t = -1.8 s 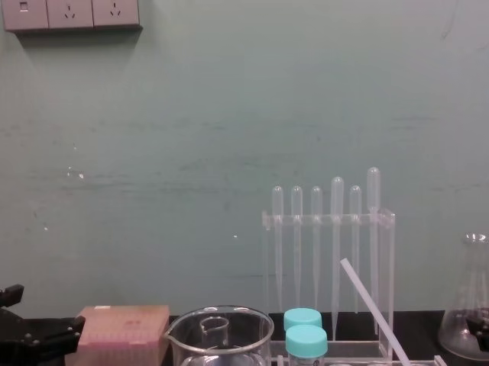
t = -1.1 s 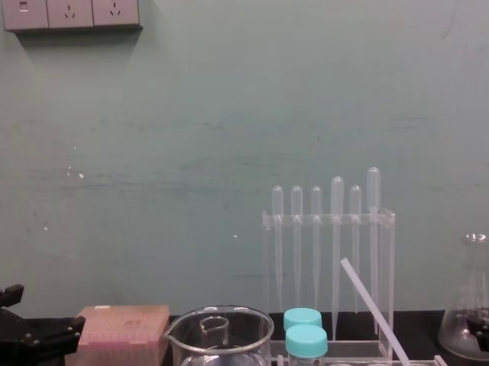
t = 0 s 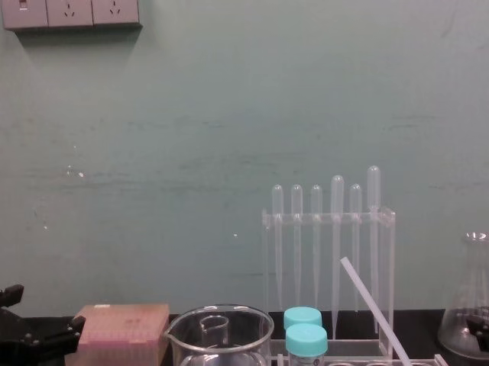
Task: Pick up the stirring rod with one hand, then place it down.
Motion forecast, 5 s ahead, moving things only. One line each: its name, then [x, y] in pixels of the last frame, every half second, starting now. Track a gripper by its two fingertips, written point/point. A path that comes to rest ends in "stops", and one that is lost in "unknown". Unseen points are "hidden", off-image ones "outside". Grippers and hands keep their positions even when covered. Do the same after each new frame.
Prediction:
white stirring rod: [397, 347] [397, 347] [397, 347] [397, 347] [397, 347] [397, 347] [397, 347] [397, 345] [400, 337] [409, 273] [428, 216]
right black gripper: [468, 323]/[487, 284] [428, 282]/[468, 234] [383, 249]/[438, 193] [343, 264]/[390, 229] [331, 296]/[372, 278] [330, 309]/[370, 294] [333, 307]/[367, 293] [341, 301]/[360, 294] [351, 289]/[362, 284] [371, 216]/[379, 213] [402, 153]/[412, 150]

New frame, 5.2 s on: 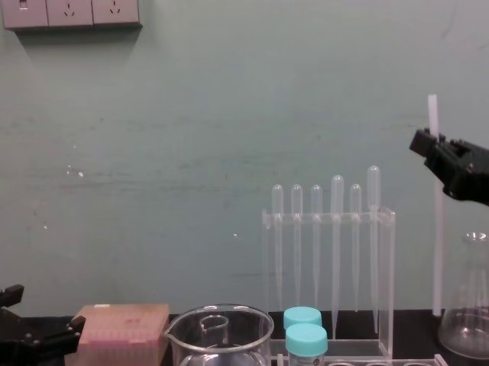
white stirring rod: [437, 205] [441, 233] [441, 233] [441, 233] [441, 233] [441, 233] [441, 233] [441, 233] [437, 238] [419, 260] [403, 299]
right black gripper: [415, 141]/[426, 138] [414, 169]/[425, 166] [414, 170]/[425, 166] [414, 169]/[425, 166] [414, 169]/[425, 165] [414, 169]/[425, 165] [414, 169]/[425, 165] [414, 169]/[425, 165] [407, 173]/[418, 169] [384, 198]/[393, 194] [364, 242]/[373, 237]

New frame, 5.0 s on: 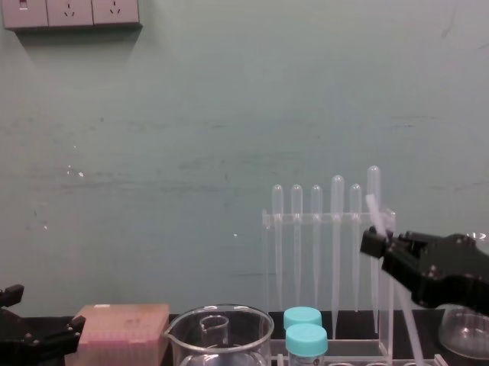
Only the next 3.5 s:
white stirring rod: [403, 299] [395, 331] [396, 333] [396, 338] [396, 343] stops
right black gripper: [364, 242]/[373, 237] [350, 279]/[358, 274] [350, 282]/[358, 276] [343, 286]/[361, 272] [334, 290]/[363, 266] [365, 291]/[398, 263] [423, 288]/[455, 264] [457, 287]/[487, 264]

